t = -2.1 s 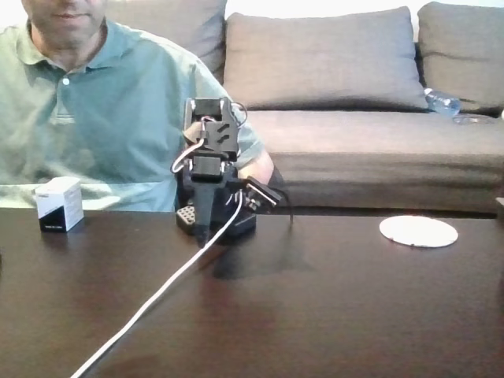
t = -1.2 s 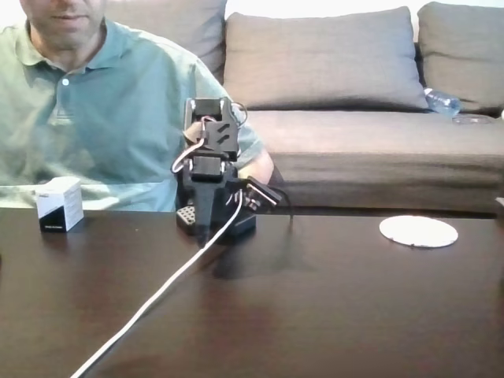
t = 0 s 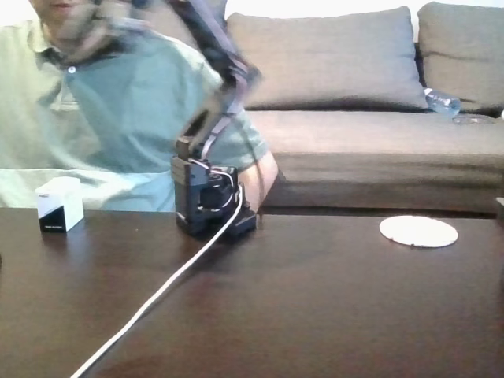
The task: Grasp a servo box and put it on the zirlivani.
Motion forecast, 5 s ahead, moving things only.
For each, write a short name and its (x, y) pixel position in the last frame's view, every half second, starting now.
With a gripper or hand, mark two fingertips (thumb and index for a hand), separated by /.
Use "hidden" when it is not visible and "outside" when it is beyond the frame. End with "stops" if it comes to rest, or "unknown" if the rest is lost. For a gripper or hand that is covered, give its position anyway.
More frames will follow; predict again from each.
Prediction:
white and black servo box: (60, 205) (60, 205) (60, 205) (60, 205) (60, 205) (60, 205) (60, 205) (61, 205) (62, 206) (65, 207) (72, 209)
gripper: (49, 68)/(49, 68) (40, 97)/(40, 97) (55, 115)/(55, 115) (57, 123)/(57, 123) (64, 169)/(64, 169) (68, 169)/(50, 163) (71, 183)/(39, 177) (78, 193)/(42, 188) (72, 187)/(37, 179) (74, 198)/(39, 190) (93, 205)/(57, 202)

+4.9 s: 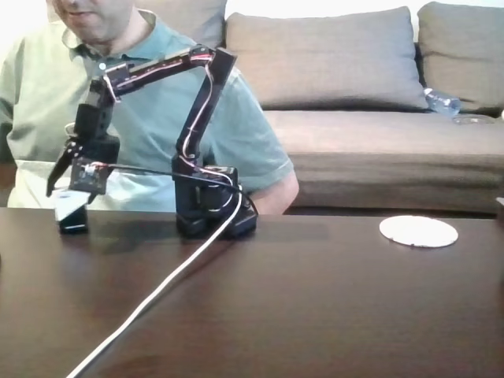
white and black servo box: (72, 209) (72, 208) (54, 206) (64, 168) (93, 111) (276, 157) (402, 183) (412, 187) (414, 193) (416, 200) (418, 203)
gripper: (86, 204)/(50, 199) (87, 210)/(54, 210) (68, 216)/(44, 216) (74, 192)/(52, 193) (113, 121)/(93, 110) (298, 163)/(312, 162) (401, 182)/(426, 181) (397, 182)/(418, 181) (392, 181)/(412, 180) (399, 196)/(418, 195) (403, 199)/(422, 198)

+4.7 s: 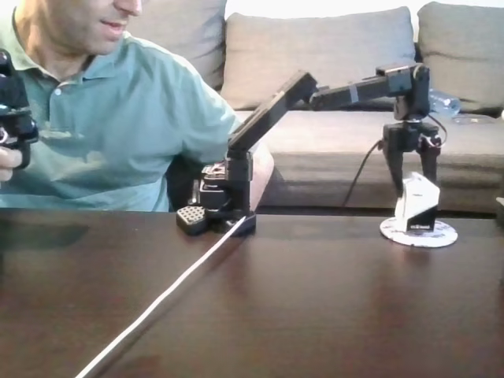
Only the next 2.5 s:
human hand: (3, 151)/(20, 158) (5, 153)/(22, 160) (8, 152)/(27, 160) (11, 149)/(31, 159) outside outside
gripper: (403, 198)/(422, 197) (403, 199)/(422, 198) (401, 200)/(429, 199) (400, 198)/(435, 196) (399, 162)/(435, 155) (341, 168)/(342, 168)

